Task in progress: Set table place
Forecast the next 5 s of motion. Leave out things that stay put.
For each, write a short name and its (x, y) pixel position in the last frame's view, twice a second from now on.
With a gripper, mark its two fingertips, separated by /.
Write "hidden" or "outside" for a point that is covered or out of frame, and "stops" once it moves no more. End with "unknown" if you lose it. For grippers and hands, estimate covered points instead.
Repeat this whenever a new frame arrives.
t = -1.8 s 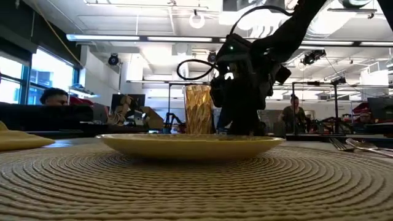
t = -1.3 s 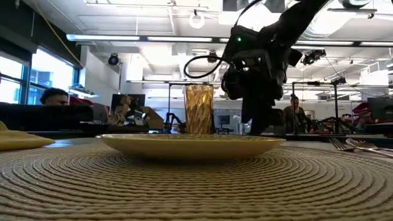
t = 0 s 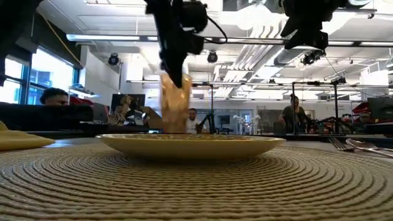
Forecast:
amber faceted cup: (176, 104) (147, 94) (152, 100) (154, 103) stops
yellow cloth napkin: (21, 139) (21, 139) (21, 139) (21, 139) (21, 139) (21, 139) (21, 139) (21, 139) (34, 134) (56, 132) (61, 142)
left gripper: (180, 88)/(177, 85) (158, 78)/(155, 74) (164, 86)/(162, 82) (166, 92)/(163, 87) (162, 90)/(166, 88) (127, 54)/(138, 49) (64, 80)/(79, 74) (22, 136)/(37, 130) (49, 134)/(56, 128) (102, 118)/(105, 116) (100, 117)/(110, 113)
right gripper: (281, 37)/(286, 49) (281, 38)/(282, 48) (281, 39)/(281, 48) (281, 39)/(281, 48) (280, 37)/(280, 48) (278, 35)/(278, 46) (275, 32)/(275, 43) (269, 23)/(270, 36) (260, 12)/(262, 26) (257, 7)/(259, 22) (257, 7)/(259, 22)

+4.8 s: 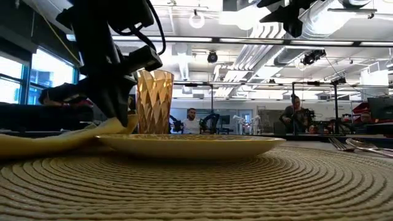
copper fork: (359, 147) (359, 147) (359, 147) (359, 147) (359, 147) (354, 140) (348, 132) (295, 112) (173, 75) (82, 91) (60, 126)
left gripper: (122, 126)/(126, 126) (68, 104)/(87, 94) (11, 97)/(41, 92) (10, 38)/(65, 29) (89, 20)/(106, 13) (102, 16)/(106, 11) (93, 11)/(97, 9) (87, 8)/(91, 7) outside outside outside
right gripper: (257, 7)/(259, 21) (258, 8)/(260, 23) (258, 8)/(260, 23) (318, 69)/(321, 70) (354, 124)/(369, 123) (348, 131)/(362, 130) (335, 127)/(343, 127) (281, 111)/(286, 112) (168, 75)/(174, 78) (81, 91)/(87, 94) (69, 130)/(77, 133)

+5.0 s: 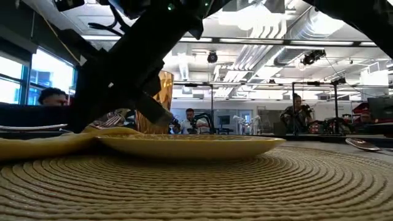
copper fork: (60, 126) (56, 139) (56, 139) (59, 140) (62, 140) stops
copper spoon: (369, 147) (369, 147) (369, 147) (369, 147) (369, 147) (369, 147) (369, 147) (369, 147) (369, 147) (367, 147) (331, 110)
left gripper: outside outside outside outside outside (93, 128)/(99, 125) (50, 108)/(56, 105) (49, 96)/(55, 93) (46, 90)/(51, 88) (42, 88)/(47, 87) (19, 89)/(25, 87)
right gripper: (69, 130)/(77, 133) (63, 127)/(77, 136) (119, 53)/(155, 69) (167, 37)/(193, 47) (216, 21)/(230, 25) (270, 12)/(276, 11) (343, 29)/(355, 29) (375, 105)/(388, 102) (381, 144)/(392, 143) (386, 153)/(391, 153) (311, 117)/(316, 117)

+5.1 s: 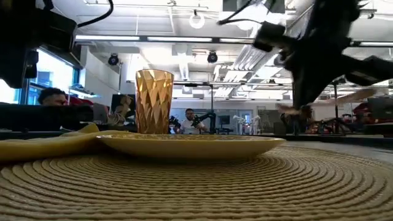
yellow plate: (191, 147) (188, 147) (185, 147) (177, 147) (171, 147) stops
yellow cloth napkin: (58, 144) (55, 145) (52, 145) (48, 145) (46, 144) stops
copper fork: (64, 140) (70, 140) (76, 141) (74, 141) (70, 141) stops
copper spoon: (324, 103) (313, 121) (303, 139) (290, 153) (283, 157) stops
round woven placemat: (196, 182) (195, 183) (194, 183) (191, 183) (189, 183) stops
left gripper: (15, 90)/(20, 87) (14, 87)/(19, 85) (13, 83)/(18, 82) (12, 82)/(18, 81) (13, 83)/(19, 81) (13, 81)/(19, 80) (12, 79)/(18, 77) (11, 76)/(17, 74) (9, 72)/(15, 70) (6, 69)/(13, 67) (4, 70)/(10, 67)
right gripper: (296, 110)/(301, 109) (289, 125)/(296, 126) (283, 141)/(291, 142) (271, 148)/(285, 151) (316, 116)/(339, 116) outside outside outside outside outside outside

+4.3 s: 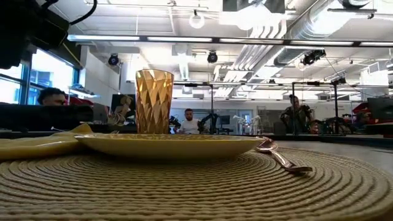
copper knife: hidden hidden hidden hidden hidden (379, 150) (373, 151) (365, 153) (358, 153) (342, 149) (338, 148)

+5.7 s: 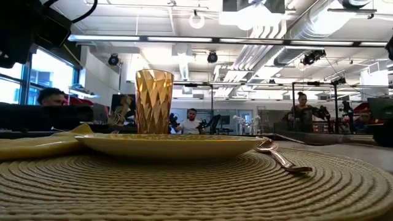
yellow plate: (170, 147) (170, 147) (170, 147) (170, 147) (170, 147) (170, 147) (170, 147) (170, 147) (233, 150) (234, 150) (226, 150)
yellow cloth napkin: (45, 144) (45, 144) (45, 144) (45, 144) (45, 144) (45, 144) (45, 144) (45, 144) (62, 152) (62, 153) (58, 152)
copper fork: (69, 141) (69, 141) (69, 141) (69, 141) (69, 141) (69, 141) (69, 141) (69, 141) (103, 145) (103, 145) (95, 145)
copper spoon: (281, 157) (281, 157) (281, 157) (280, 158) (280, 158) (280, 159) (280, 159) (280, 159) (352, 165) (353, 166) (346, 166)
copper knife: (332, 139) (325, 118) (316, 114) (324, 119) (325, 130) (325, 138) (322, 143) (325, 162) (364, 160) (365, 160) (359, 161)
round woven placemat: (188, 183) (188, 183) (188, 183) (188, 183) (188, 183) (188, 183) (188, 183) (188, 183) (207, 186) stops
left gripper: (6, 69)/(12, 67) (8, 69)/(14, 67) (10, 69)/(15, 67) (13, 68)/(18, 66) (17, 69)/(23, 67) (19, 68)/(25, 66) (21, 68)/(26, 66) (21, 68)/(26, 66) (19, 67)/(29, 66) (8, 66)/(37, 66) (7, 66)/(36, 66)
right gripper: (373, 138)/(378, 145) (356, 109)/(365, 114) (303, 112)/(307, 115) (312, 114)/(317, 118) (313, 125)/(319, 130) (306, 134)/(312, 140) (297, 138)/(305, 144) (297, 147)/(316, 155) outside (346, 79)/(367, 105) (356, 156)/(370, 160)

